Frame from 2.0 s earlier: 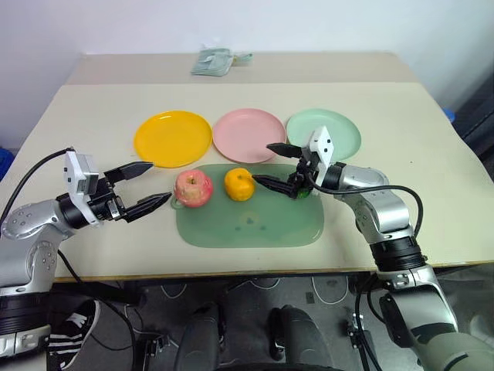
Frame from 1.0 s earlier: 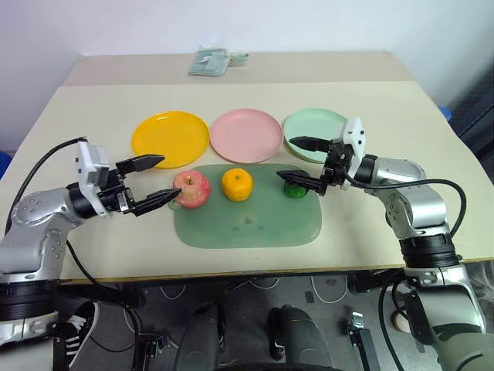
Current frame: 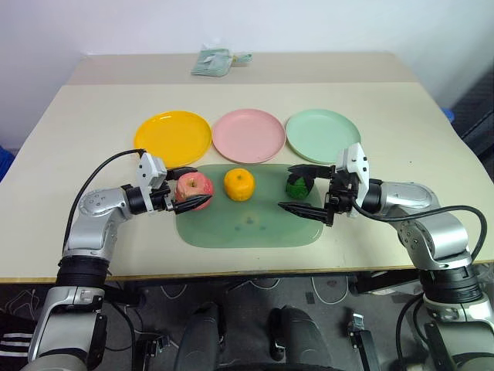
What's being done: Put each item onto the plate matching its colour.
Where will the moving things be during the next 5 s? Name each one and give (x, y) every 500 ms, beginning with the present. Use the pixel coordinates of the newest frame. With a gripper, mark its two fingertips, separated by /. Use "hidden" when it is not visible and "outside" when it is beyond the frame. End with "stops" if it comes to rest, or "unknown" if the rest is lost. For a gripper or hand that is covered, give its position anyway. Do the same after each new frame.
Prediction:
red apple: (194, 190) (181, 152) (172, 141) (171, 131) (171, 131) (171, 131) (171, 131) (169, 131) (168, 131) (170, 131) (206, 134)
left gripper: (198, 170)/(212, 196) (180, 132)/(199, 151) (162, 125)/(185, 128) (147, 114)/(176, 119) (165, 134)/(187, 156) (174, 141)/(192, 170) (176, 140)/(194, 169) (168, 136)/(190, 158) (158, 132)/(185, 143) (153, 128)/(181, 130) (182, 120)/(210, 125)
right gripper: (287, 169)/(278, 204) (293, 130)/(274, 163) (292, 121)/(271, 152) (288, 118)/(267, 148) (275, 119)/(254, 151) (269, 122)/(248, 154) (269, 123)/(249, 155) (274, 126)/(254, 157) (281, 129)/(259, 159) (286, 131)/(264, 162) (297, 129)/(273, 157)

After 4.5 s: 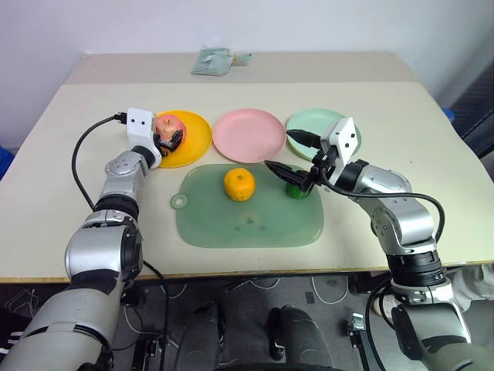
red apple: (170, 131) (206, 134) (243, 137) (272, 140) (272, 140) (272, 140) (269, 140) stops
yellow-orange citrus fruit: (239, 184) (239, 184) (239, 184) (239, 184) (228, 166) (217, 149) (184, 119) (176, 135) (168, 151) (173, 146) (173, 146)
left gripper: (153, 128)/(181, 130) (182, 120)/(210, 125) (211, 112)/(238, 121) (238, 94)/(262, 110) (227, 103)/(251, 118) (216, 112)/(240, 127) (178, 106)/(205, 114) (165, 101)/(192, 114) (152, 97)/(178, 113) (179, 165)/(186, 198) (182, 168)/(190, 201)
right gripper: (286, 131)/(264, 162) (297, 129)/(273, 157) (307, 127)/(282, 152) (315, 125)/(288, 148) (309, 132)/(284, 157) (303, 140)/(281, 166) (296, 138)/(273, 165) (296, 140)/(274, 167) (296, 142)/(276, 170) (296, 165)/(279, 192) (294, 169)/(283, 186)

